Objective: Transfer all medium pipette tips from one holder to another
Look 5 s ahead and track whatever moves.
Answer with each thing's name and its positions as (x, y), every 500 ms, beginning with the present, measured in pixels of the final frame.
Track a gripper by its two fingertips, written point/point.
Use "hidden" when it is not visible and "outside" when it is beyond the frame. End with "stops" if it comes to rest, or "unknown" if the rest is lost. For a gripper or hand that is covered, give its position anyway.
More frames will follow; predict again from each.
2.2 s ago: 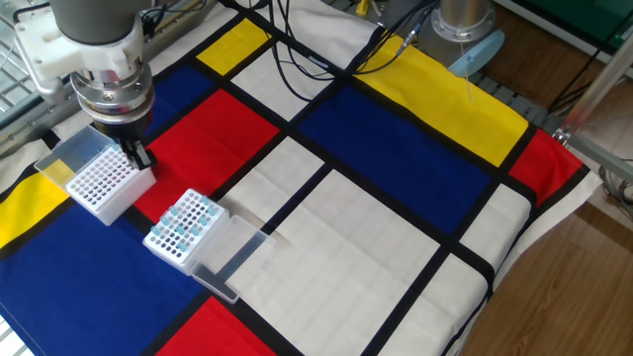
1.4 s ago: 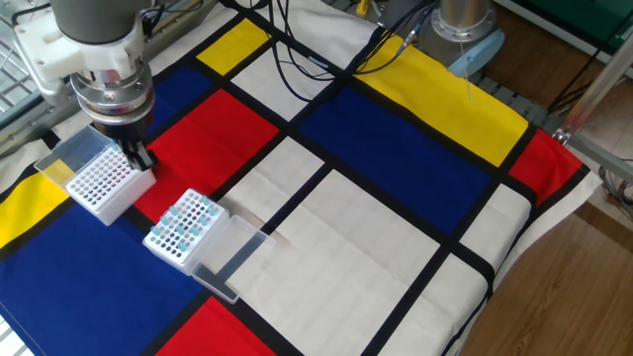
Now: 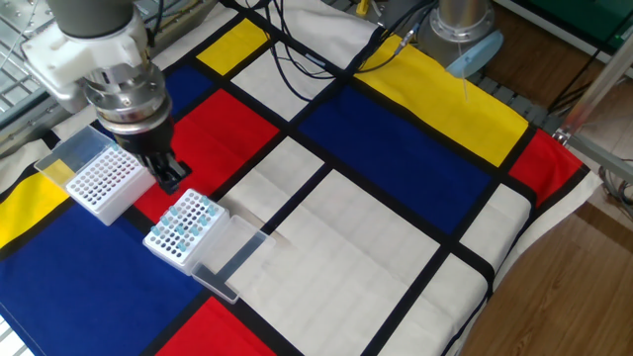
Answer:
robot gripper: (168, 193)/(178, 187) (179, 204)/(189, 198) (181, 207)/(191, 201) (184, 207)/(194, 201) (188, 204)/(198, 199) (192, 201)/(203, 197) (199, 202)/(210, 198) (203, 201)/(214, 198) stops

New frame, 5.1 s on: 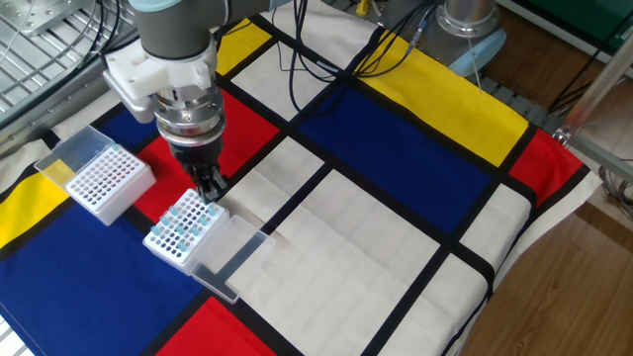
blue pipette tip: (215, 210) (214, 209) (214, 207) (212, 203) (208, 196) (201, 183) (192, 170) (174, 156) (163, 150) (157, 148) (144, 142)
robot gripper: (207, 203)/(217, 200) (207, 203)/(215, 200) (207, 201)/(213, 199) (205, 197)/(211, 195) (201, 191)/(207, 189) (194, 180)/(200, 176) (185, 167)/(191, 163) (167, 153)/(173, 149) (156, 147)/(162, 143) (150, 145)/(156, 141) (137, 138)/(143, 135)

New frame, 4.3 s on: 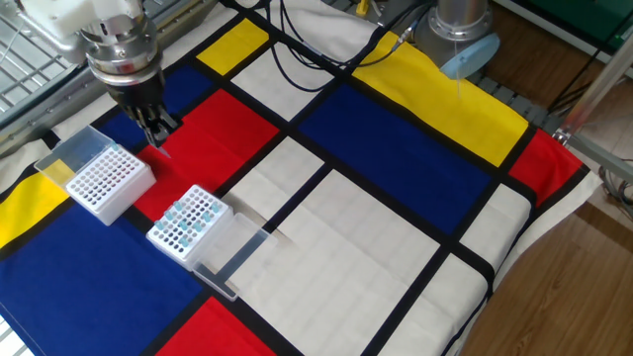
blue pipette tip: (162, 150) (149, 144) (137, 138) (128, 136) (122, 143) (122, 148) (120, 155) (121, 159) (123, 161) stops
robot gripper: (155, 147)/(161, 143) (143, 141)/(148, 137) (130, 134)/(136, 131) (120, 133)/(126, 130) (115, 139)/(121, 136) (115, 144)/(121, 141) (113, 151)/(119, 148) (114, 155)/(120, 152) (116, 158)/(122, 155) stops

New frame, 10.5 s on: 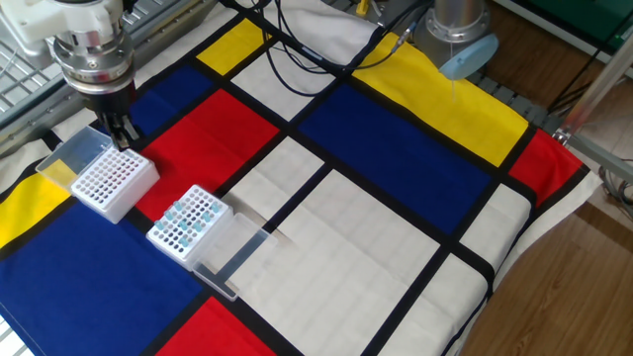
blue pipette tip: (128, 154) (130, 156) (133, 157) (136, 157) (141, 155) (133, 155) (121, 160) (117, 165) (116, 167) (120, 164) (124, 162)
robot gripper: (121, 150)/(127, 147) (122, 153)/(128, 150) (125, 154)/(131, 151) (128, 155)/(133, 152) (131, 152)/(136, 149) (124, 152)/(130, 149) (113, 156)/(119, 153) (109, 161)/(115, 158) (108, 163)/(114, 160) (112, 160)/(118, 157) (116, 158)/(122, 155)

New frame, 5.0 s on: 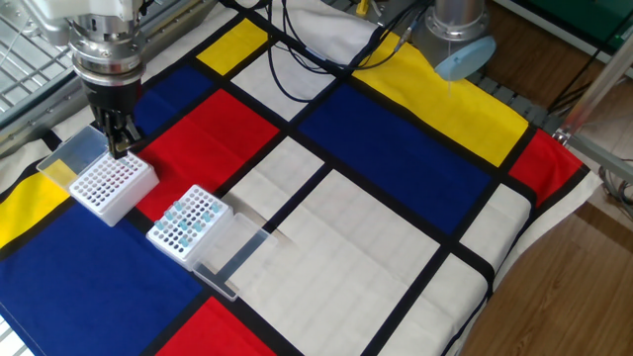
blue pipette tip: (124, 162) (126, 161) (129, 159) (130, 160) (140, 165) stops
robot gripper: (116, 158)/(122, 155) (118, 157)/(124, 154) (122, 155)/(128, 152) (123, 155)/(129, 152) (130, 157)/(139, 153) (134, 157)/(144, 152) (139, 161)/(149, 156) (151, 175)/(162, 170) (170, 189)/(181, 184) (185, 198)/(196, 193) (203, 201)/(214, 196)

